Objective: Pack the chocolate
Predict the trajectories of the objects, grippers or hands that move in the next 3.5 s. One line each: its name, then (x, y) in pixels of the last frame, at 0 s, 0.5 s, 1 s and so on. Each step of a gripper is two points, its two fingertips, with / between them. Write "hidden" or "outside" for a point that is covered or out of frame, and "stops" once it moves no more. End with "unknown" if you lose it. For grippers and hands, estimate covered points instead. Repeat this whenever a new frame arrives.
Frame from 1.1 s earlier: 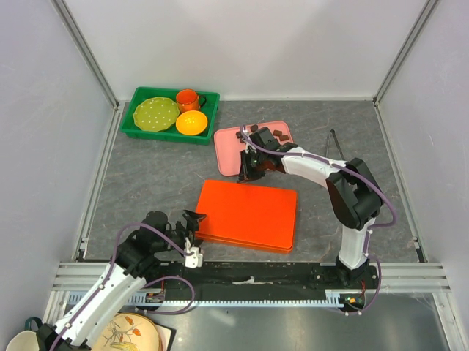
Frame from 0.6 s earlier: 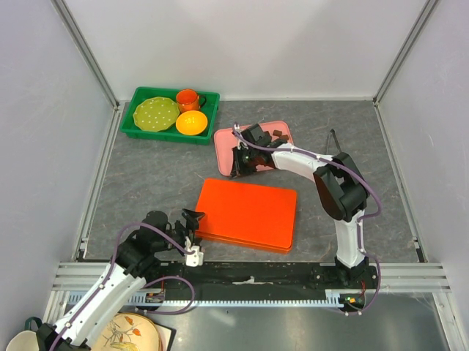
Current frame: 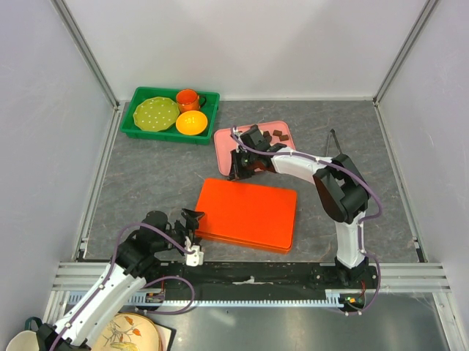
robot's left gripper: (204, 214)/(201, 237) (204, 214)/(201, 237) (199, 201)/(199, 228) (189, 178)/(198, 203) (174, 172)/(188, 191) (181, 182)/(194, 202) (185, 186)/(197, 207) (179, 181)/(192, 202)
robot's right gripper: (229, 180)/(229, 180) (229, 180)/(229, 180) (250, 164)/(250, 164) (302, 187)/(302, 187) (301, 217)/(301, 217) (296, 219)/(296, 219) (295, 221)/(295, 221) (304, 198)/(316, 204)

